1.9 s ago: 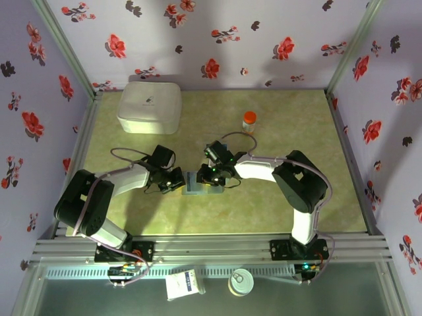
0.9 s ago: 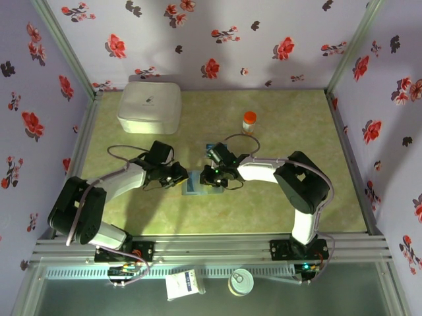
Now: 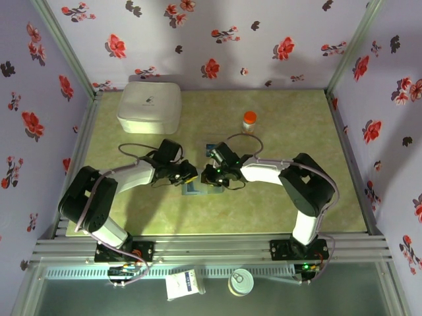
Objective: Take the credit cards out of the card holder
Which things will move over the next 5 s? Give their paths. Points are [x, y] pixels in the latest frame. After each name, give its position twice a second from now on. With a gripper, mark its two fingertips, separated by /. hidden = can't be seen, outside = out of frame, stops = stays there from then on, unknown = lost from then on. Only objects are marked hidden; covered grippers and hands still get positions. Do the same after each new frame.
robot's left gripper: [195, 176]/[197, 174] [202, 174]/[204, 173] [212, 172]/[215, 171] [214, 168]/[218, 166] [196, 169]/[199, 167] [184, 176]/[186, 174] [186, 178]/[187, 178] [186, 181]/[186, 180] [186, 181]/[186, 180] [186, 181]/[186, 180] [190, 178]/[190, 178]
robot's right gripper: [201, 180]/[204, 181] [211, 172]/[214, 173] [220, 173]/[224, 175] [222, 173]/[225, 174] [208, 172]/[212, 173] [195, 175]/[199, 176] [194, 176]/[199, 177] [194, 179]/[198, 179] [195, 179]/[200, 180] [197, 179]/[202, 180] [199, 179]/[203, 179]

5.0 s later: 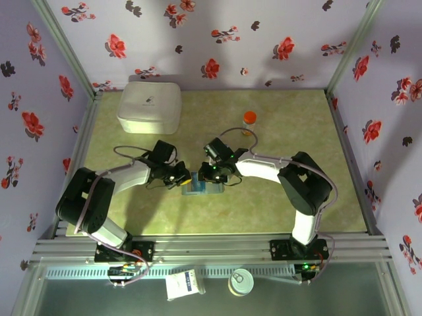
blue credit card: [198, 182] [198, 182] [198, 182] [198, 182] [199, 181] [203, 179] [210, 176] [215, 169] [218, 158] [219, 151] [218, 150]
robot's left gripper: [190, 178]/[190, 178] [190, 181]/[190, 181] [190, 181]/[190, 181] [190, 180]/[190, 180] [190, 180]/[190, 180] [190, 180]/[190, 180] [190, 180]/[190, 180] [190, 177]/[191, 177] [187, 179]/[187, 178] [181, 179]/[182, 179] [180, 179]/[180, 179]
robot's right gripper: [199, 179]/[203, 179] [202, 180]/[206, 181] [200, 179]/[204, 180] [199, 179]/[202, 180] [200, 179]/[202, 179] [205, 177]/[206, 178] [212, 175]/[212, 175] [218, 166]/[218, 166] [220, 157]/[220, 157] [218, 144]/[218, 144] [215, 141]/[215, 140]

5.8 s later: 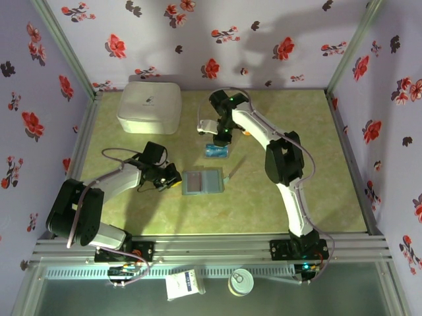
robot's left gripper: [179, 180]/[180, 180] [180, 180]/[180, 180] [185, 184]/[185, 184] [183, 182]/[183, 182] [182, 184]/[183, 184] [182, 184]/[183, 184] [183, 184]/[183, 184] [182, 184]/[183, 184] [182, 183]/[183, 182] [185, 178]/[188, 176] [188, 178]/[193, 175]
robot's right gripper: [216, 144]/[216, 141] [214, 144]/[216, 141] [206, 162]/[208, 162] [198, 172]/[202, 173] [193, 176]/[197, 177] [192, 179]/[195, 180] [194, 180]/[198, 181] [196, 180]/[200, 181] [198, 180]/[201, 181] stops

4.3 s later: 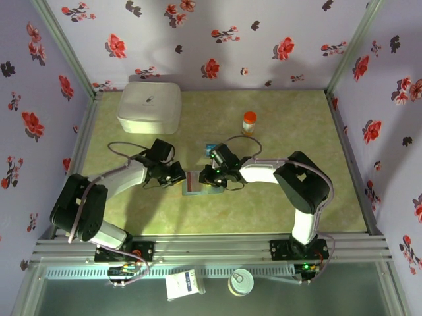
robot's left gripper: [183, 178]/[184, 178] [187, 178]/[192, 175] [191, 179]/[195, 176] [193, 178]/[196, 177] [200, 173]/[203, 172] [211, 174]/[215, 172] [214, 173]/[219, 171] [205, 172]/[210, 169] [187, 178]/[191, 176] [189, 179]/[189, 179] [187, 179]/[187, 179]
robot's right gripper: [199, 181]/[202, 182] [200, 179]/[203, 180] [200, 180]/[202, 181] [200, 180]/[202, 181] [210, 169]/[212, 171] [221, 170]/[224, 172] [223, 171]/[227, 173] [215, 172]/[218, 174] [199, 175]/[203, 176] [198, 177]/[201, 178] [196, 177]/[199, 179]

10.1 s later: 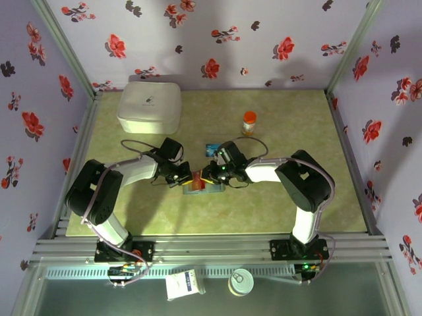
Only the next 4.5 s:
red credit card: [198, 180] [200, 180] [209, 179] [215, 175] [224, 165] [223, 150] [218, 138] [216, 136] [216, 138] [216, 140]
robot's left gripper: [191, 179]/[191, 179] [191, 179]/[191, 179] [191, 179]/[191, 179] [191, 178]/[191, 178] [187, 177]/[188, 177] [179, 179]/[179, 179] [175, 179]/[176, 179] stops
robot's right gripper: [200, 177]/[202, 178] [202, 176]/[203, 176] [211, 176]/[211, 176] [215, 171]/[215, 171] [222, 161]/[222, 161] [220, 146]/[220, 146] [215, 133]/[215, 133] [214, 133]/[214, 133] [213, 136]/[213, 136] [214, 141]/[214, 138]

